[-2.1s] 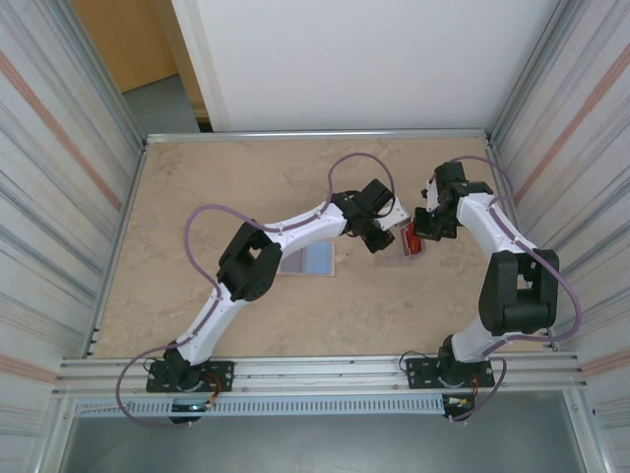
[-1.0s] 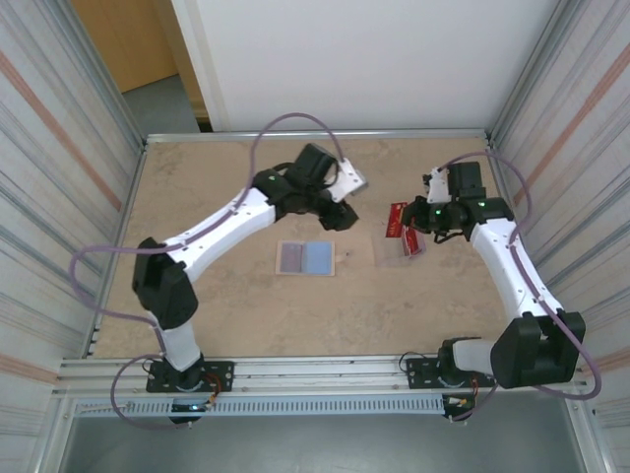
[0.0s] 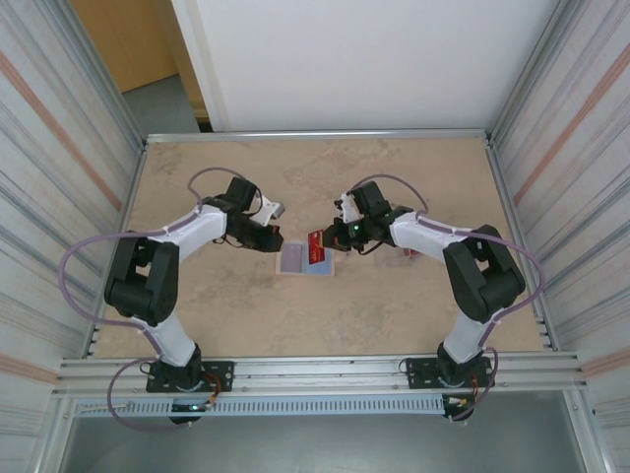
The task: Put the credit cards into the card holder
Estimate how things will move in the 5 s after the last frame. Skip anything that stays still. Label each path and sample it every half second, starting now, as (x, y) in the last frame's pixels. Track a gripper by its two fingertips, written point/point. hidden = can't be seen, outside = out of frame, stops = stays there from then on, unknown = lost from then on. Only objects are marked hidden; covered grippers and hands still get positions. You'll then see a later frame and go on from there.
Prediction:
red credit card: (316, 246) (312, 251) (309, 254) (309, 255) (309, 257) (309, 257) (308, 255) (305, 256) (303, 257) stops
robot's right gripper: (321, 244)/(321, 244) (315, 250)/(315, 250) (313, 253)/(313, 253) (314, 255)/(314, 255) (314, 255)/(314, 255) (315, 254)/(315, 254) (314, 253)/(314, 253) (311, 253)/(311, 253) (310, 254)/(310, 254) stops

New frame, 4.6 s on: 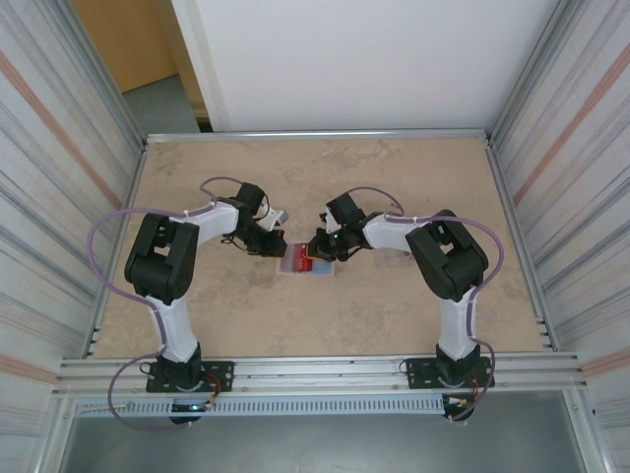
robot's left gripper: (286, 256)/(286, 256) (285, 255)/(286, 255) (283, 251)/(283, 251) (275, 265)/(276, 265) (279, 268)/(279, 268) (282, 269)/(282, 269) (277, 264)/(279, 264) (283, 256)/(286, 257) (286, 263)/(288, 263) (290, 260)/(291, 260) (304, 257)/(304, 257)
robot's right gripper: (308, 256)/(310, 256) (305, 256)/(308, 257) (304, 258)/(308, 259) (304, 259)/(309, 261) (301, 260)/(304, 261) (301, 261)/(307, 262) (311, 253)/(319, 255) (324, 266)/(332, 268) (316, 266)/(324, 267) (306, 266)/(313, 268) (307, 267)/(313, 268)

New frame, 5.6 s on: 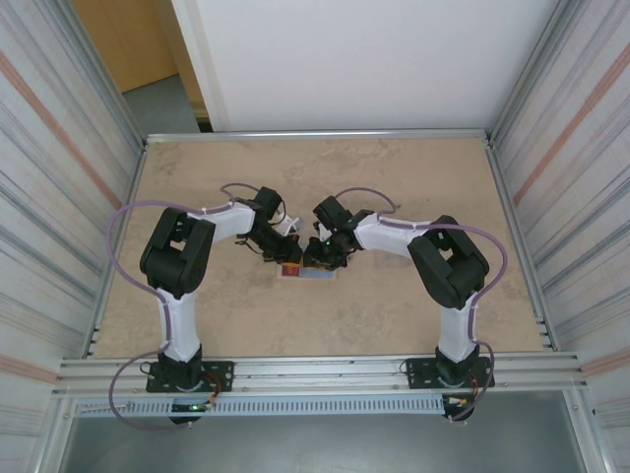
robot's left gripper: (302, 265)/(302, 264) (302, 265)/(302, 265) (302, 264)/(302, 264) (291, 256)/(295, 256) (264, 234)/(281, 241) (243, 227)/(262, 232) (242, 220)/(263, 227) (285, 194)/(303, 215) (356, 207)/(362, 217) (387, 233)/(387, 233) (389, 243)/(389, 243)
robot's right gripper: (307, 265)/(314, 267) (313, 250)/(320, 252) (310, 252)/(315, 254) (308, 254)/(313, 255) (292, 251)/(299, 252) (284, 255)/(290, 256) (288, 249)/(296, 251) (346, 220)/(360, 222) (411, 219)/(434, 226) (418, 225)/(441, 233) (416, 229)/(436, 237)

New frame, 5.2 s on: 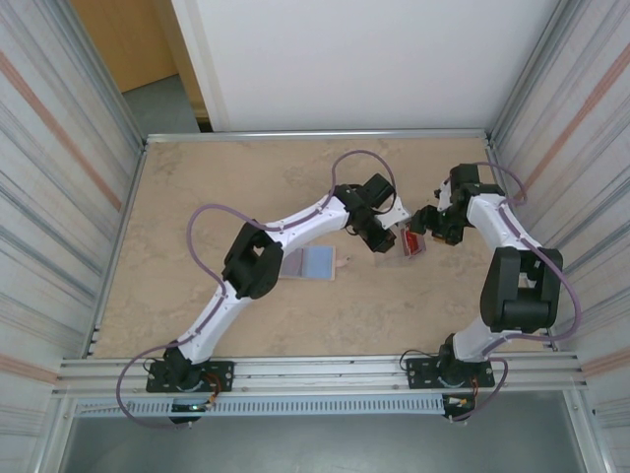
robot's left gripper: (389, 248)/(389, 249) (390, 252)/(390, 253) (390, 253)/(390, 253) (390, 253)/(390, 253) (390, 253)/(390, 253) (390, 253)/(390, 253) (390, 253)/(390, 253) (388, 253)/(389, 254) (384, 239)/(389, 246) (372, 238)/(378, 245) (373, 239)/(378, 245)
robot's right gripper: (414, 231)/(433, 238) (412, 236)/(431, 241) (413, 237)/(431, 242) (416, 238)/(432, 241) (418, 239)/(429, 240) (420, 238)/(424, 239) (420, 238)/(420, 238) (420, 237)/(420, 237) (414, 234)/(414, 234) (421, 235)/(421, 235) (417, 239)/(417, 239)

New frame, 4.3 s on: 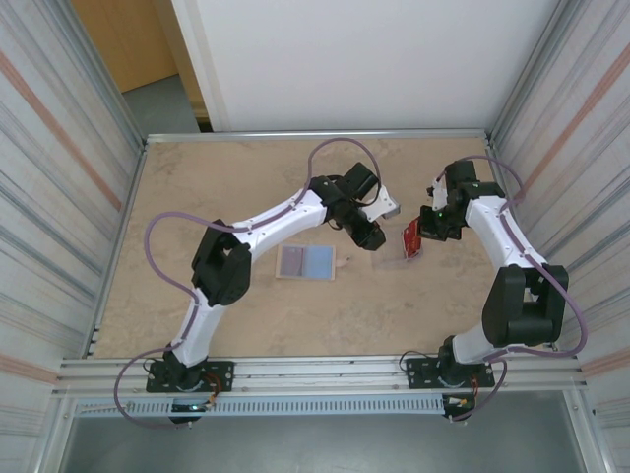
robot's left gripper: (375, 237)/(380, 245) (372, 238)/(378, 245) (381, 238)/(383, 240) (383, 251)/(385, 252) stops

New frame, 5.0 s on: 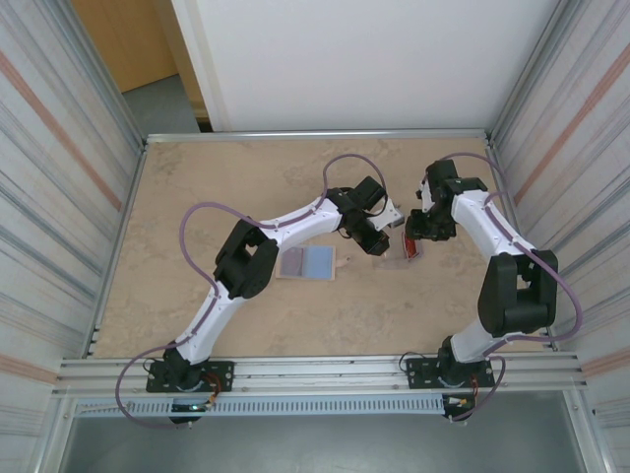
red credit card: (411, 242) (411, 242) (411, 242) (411, 242) (412, 242) (412, 242) (412, 242) (412, 241) (412, 240) (407, 226) (393, 194)
robot's left gripper: (383, 251)/(384, 252) (383, 251)/(384, 252) (383, 251)/(384, 252) (383, 251)/(384, 252) (383, 251)/(384, 252) (383, 251)/(384, 252) (383, 251)/(384, 252) (383, 251)/(384, 252) (383, 251)/(384, 252) (382, 250)/(384, 252) (340, 192)/(352, 203)
robot's right gripper: (412, 236)/(427, 236) (410, 240)/(430, 239) (414, 239)/(430, 239) (414, 237)/(431, 237) (412, 242)/(429, 241) (415, 240)/(428, 239) (417, 240)/(423, 240) (418, 238)/(419, 238) (418, 235)/(418, 235) (418, 233)/(418, 233) (403, 198)/(403, 198)

